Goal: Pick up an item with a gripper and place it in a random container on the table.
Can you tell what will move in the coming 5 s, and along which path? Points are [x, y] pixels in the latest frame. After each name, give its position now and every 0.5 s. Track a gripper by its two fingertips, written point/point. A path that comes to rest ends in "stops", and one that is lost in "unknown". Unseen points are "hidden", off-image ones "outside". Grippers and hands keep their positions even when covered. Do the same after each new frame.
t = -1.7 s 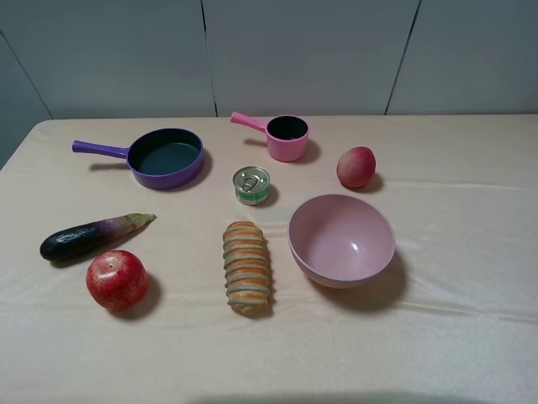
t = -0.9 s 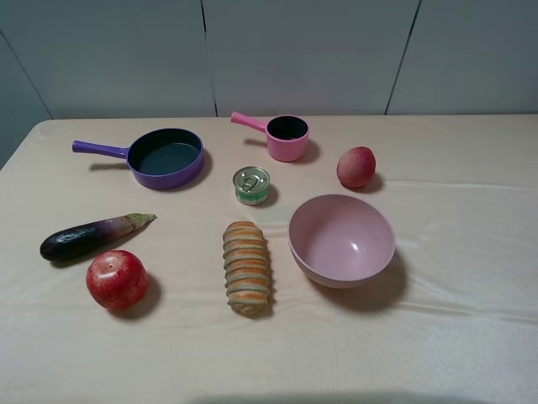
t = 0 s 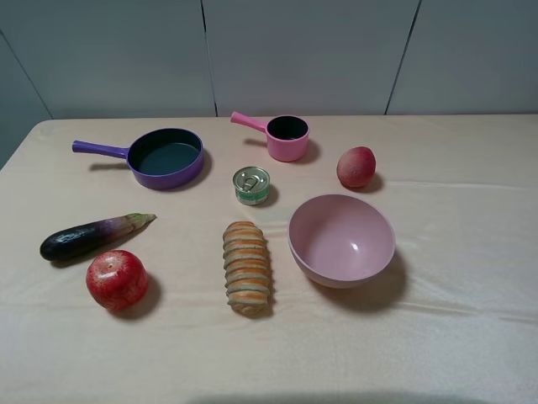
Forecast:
black robot gripper: outside outside outside outside outside [33, 103]/[102, 115] [120, 88]/[185, 102] [180, 91]/[238, 105] [203, 102]/[257, 118] [210, 122]/[260, 140] [212, 138]/[260, 158]

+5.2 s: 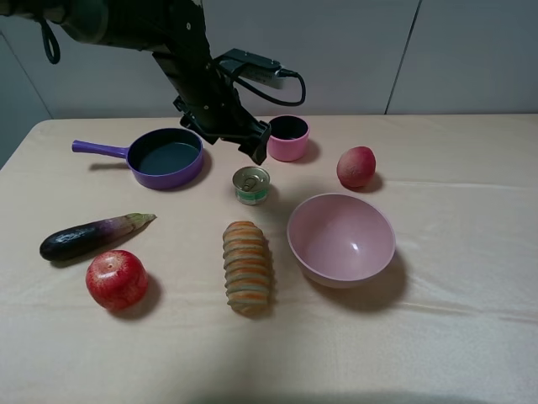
black robot gripper: [212, 144]/[259, 164] [213, 158]/[258, 180] [216, 171]/[259, 194] [223, 178]/[266, 202] [229, 180]/[272, 205] [232, 179]/[274, 204] [233, 178]/[274, 202] [234, 176]/[274, 200] [235, 177]/[273, 198] stops

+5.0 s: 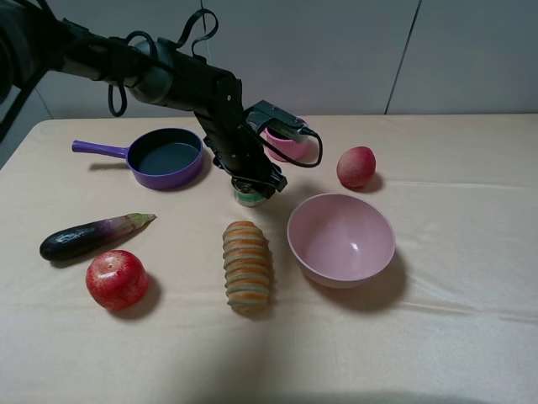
small green tin can: [250, 188] [255, 163] [273, 134] [289, 126] [290, 125] [291, 125] [292, 125] [291, 125] [289, 126] [287, 128] [286, 131]
black robot gripper: [236, 179]/[268, 198] [242, 156]/[275, 173] [259, 127]/[293, 142] [273, 121]/[306, 135] [275, 121]/[307, 134] [276, 120]/[308, 132] [277, 120]/[308, 131] [276, 119]/[307, 131] [273, 120]/[305, 132] [272, 122]/[303, 134] [269, 122]/[302, 136]

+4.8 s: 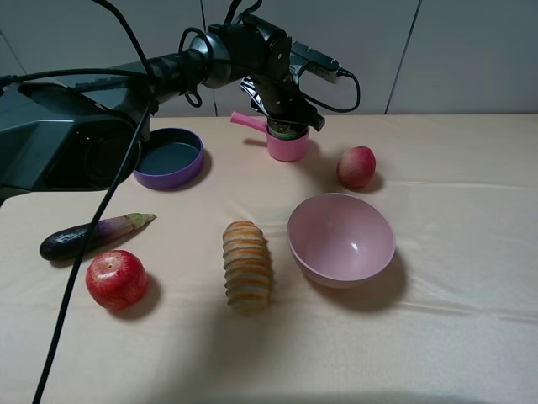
black robot gripper: [271, 123]/[302, 136] [267, 120]/[303, 137] [264, 118]/[304, 138] [259, 114]/[302, 136] [253, 110]/[298, 134] [237, 101]/[290, 119] [211, 93]/[271, 107] [160, 106]/[231, 120] [93, 139]/[164, 152] [28, 176]/[79, 189] outside

